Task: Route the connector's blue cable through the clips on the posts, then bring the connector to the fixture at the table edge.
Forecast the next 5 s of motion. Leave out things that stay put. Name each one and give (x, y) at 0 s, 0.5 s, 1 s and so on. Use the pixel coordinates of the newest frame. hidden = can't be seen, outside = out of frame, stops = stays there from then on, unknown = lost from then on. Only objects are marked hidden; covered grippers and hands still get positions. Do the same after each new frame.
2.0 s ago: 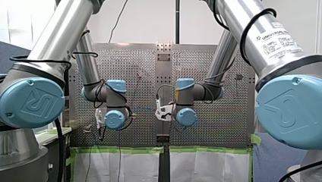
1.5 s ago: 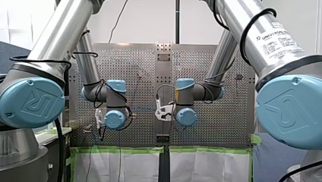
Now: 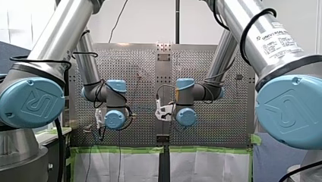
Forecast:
robot's right gripper: (173, 107) (173, 107) (173, 107) (173, 107) (173, 107) (173, 107) (173, 107) (173, 107) (170, 112) (170, 116) (170, 116)

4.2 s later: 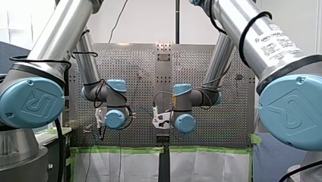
blue cable: (120, 137) (121, 137) (122, 137) (124, 135) (126, 128) (127, 121) (125, 117) (123, 114) stops
robot's left gripper: (127, 110) (128, 112) (129, 112) (131, 108) (132, 95) (133, 84) (132, 83) (131, 78) (128, 75) (127, 76) (128, 78)
robot's right gripper: (170, 115) (170, 116) (170, 116) (172, 116) (170, 103) (172, 87) (173, 73) (178, 73) (182, 75) stops

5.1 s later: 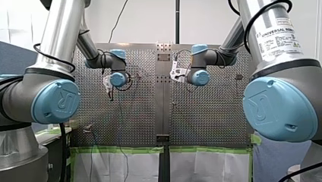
blue cable: (121, 113) (120, 113) (120, 112) (121, 112) (121, 112) (122, 112) (122, 112) (122, 112) (123, 112) (124, 112) (130, 112)
robot's right gripper: (181, 75) (183, 75) (186, 75) (189, 74) stops

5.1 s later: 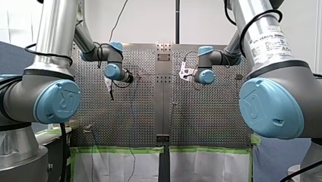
robot's left gripper: (131, 78) (130, 76) (131, 75) (132, 75) (137, 73) (138, 73) (137, 74) (138, 74) (140, 73) (146, 70) (153, 73)

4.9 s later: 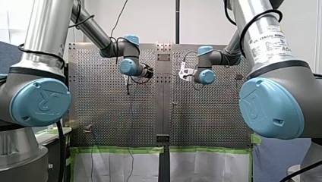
robot's left gripper: (151, 73) (153, 73) (150, 74) (149, 74) (148, 76) (151, 76) (149, 75) (150, 74) (150, 74) (151, 75) (152, 81)

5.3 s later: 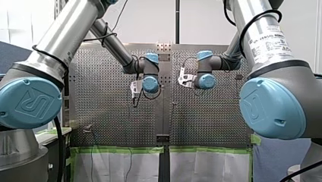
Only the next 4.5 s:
blue cable: (131, 112) (130, 114) (129, 116) (129, 117) stops
robot's left gripper: (154, 88) (154, 92) (153, 95) (154, 100) (154, 104) (154, 103) (155, 103) (158, 103) (159, 102) (161, 105)
robot's right gripper: (189, 82) (192, 93) (194, 100) (197, 101) (197, 102) (199, 105) (201, 103) (204, 104) stops

